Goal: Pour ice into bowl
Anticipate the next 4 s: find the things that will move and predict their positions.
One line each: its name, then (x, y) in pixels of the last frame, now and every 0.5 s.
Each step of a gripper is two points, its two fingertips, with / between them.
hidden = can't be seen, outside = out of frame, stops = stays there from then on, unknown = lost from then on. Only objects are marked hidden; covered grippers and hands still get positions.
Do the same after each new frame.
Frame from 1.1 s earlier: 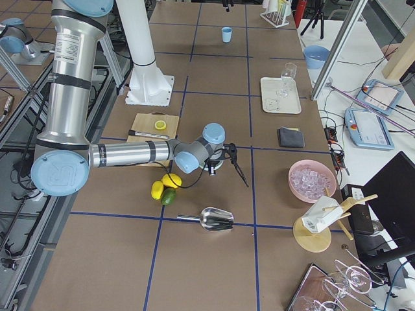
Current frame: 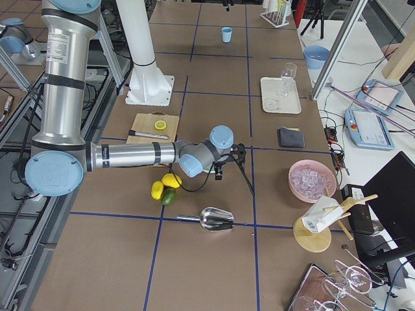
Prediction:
robot's left gripper: (232, 4)/(227, 9) outside/(232, 5) outside outside outside outside outside stops
robot's right gripper: (217, 157)/(217, 174) (228, 168)/(229, 188) (231, 181)/(234, 203) (231, 183)/(234, 205) (229, 182)/(232, 203) (229, 181)/(232, 202) (228, 181)/(231, 202) stops

